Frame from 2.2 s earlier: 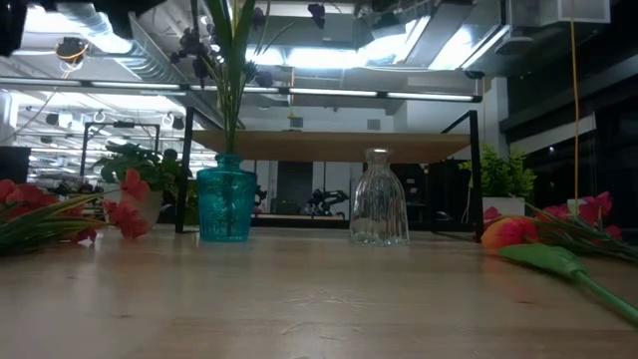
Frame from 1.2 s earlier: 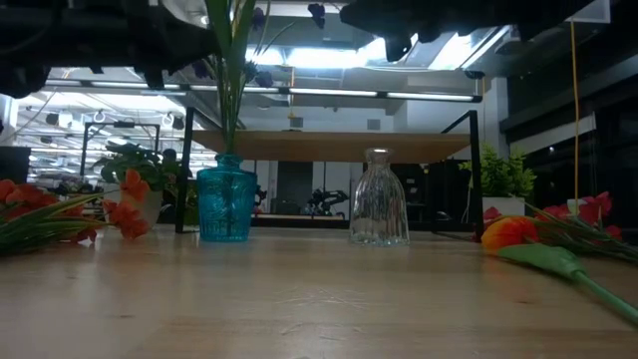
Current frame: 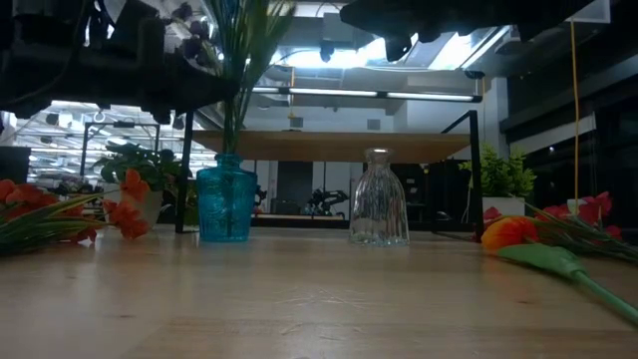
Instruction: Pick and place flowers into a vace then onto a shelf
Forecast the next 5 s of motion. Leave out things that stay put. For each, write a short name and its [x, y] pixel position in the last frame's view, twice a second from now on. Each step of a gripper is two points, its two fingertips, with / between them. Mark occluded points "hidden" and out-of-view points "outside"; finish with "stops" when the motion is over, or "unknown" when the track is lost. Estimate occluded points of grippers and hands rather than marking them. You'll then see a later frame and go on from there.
robot's left gripper: [236, 90]/[236, 90] [236, 100]/[237, 99] [234, 110]/[237, 106] [227, 97]/[231, 93] [205, 64]/[208, 57] [189, 17]/[189, 14] outside outside [151, 4]/[151, 4] [31, 43]/[31, 42] outside
robot's right gripper: [340, 16]/[340, 16] [340, 16]/[340, 16] [340, 16]/[340, 16] [340, 16]/[340, 16] [343, 14]/[343, 14] outside/[364, 0] outside outside outside outside outside

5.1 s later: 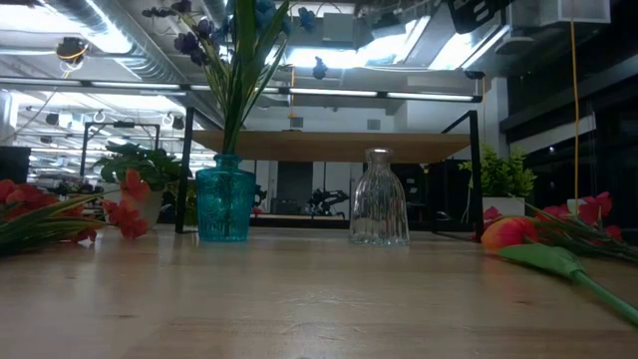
orange-red flower bunch: [58, 217] [59, 217] [61, 217] [68, 219] [80, 218] [95, 215] [107, 185] [115, 135] [294, 35] hidden hidden
robot's left gripper: outside outside outside outside/[20, 245] outside outside outside outside outside outside outside

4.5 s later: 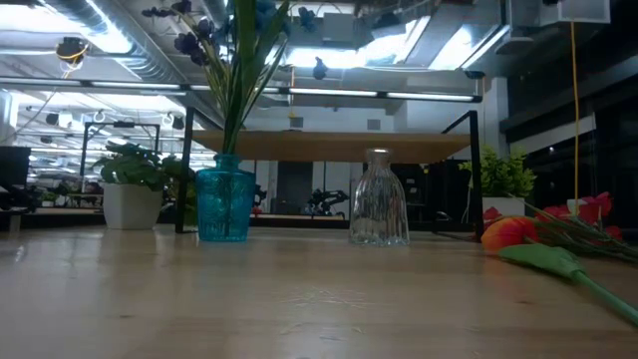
orange-red flower bunch: hidden hidden hidden [283, 24] [295, 34] [302, 41] [302, 42] [302, 42] [301, 41] [305, 40] [315, 39]

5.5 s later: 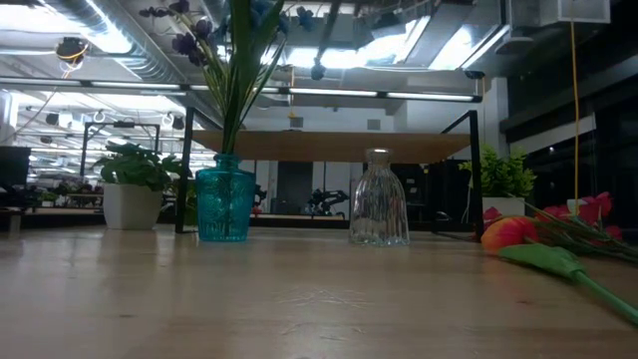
orange-red flower bunch: [325, 37] [384, 43] [393, 58] [385, 65] [378, 71] [376, 74] [378, 78] [382, 80] [386, 81] stops
robot's right gripper: outside outside outside [386, 24]/[385, 24] [373, 57]/[373, 57] [370, 76]/[370, 76] [372, 83]/[372, 83] [380, 84]/[380, 86] [380, 82]/[381, 90] [398, 79]/[397, 87] [432, 77]/[431, 84]

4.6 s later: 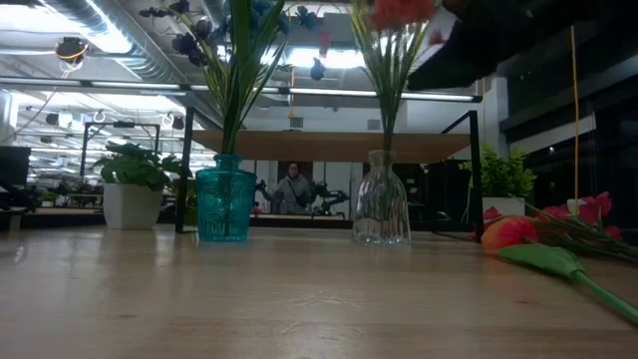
robot's right gripper: [405, 82]/[404, 89] [440, 76]/[439, 84] [467, 62]/[466, 63] [498, 59]/[498, 59] [584, 114]/[584, 114] [599, 154]/[599, 154] [623, 178]/[627, 184] [621, 212]/[635, 223] [615, 211]/[633, 223] [629, 237]/outside [614, 257]/outside

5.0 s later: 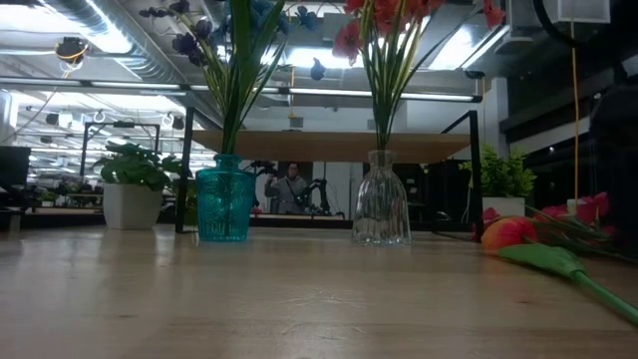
pink flower bunch: [575, 228] [564, 228] [553, 228] [548, 208] [549, 157] [556, 123] [557, 98] [533, 50] [503, 15] hidden hidden
robot's right gripper: [614, 257]/outside [601, 268]/[628, 277] [628, 272]/[634, 273] outside outside outside outside outside outside outside outside

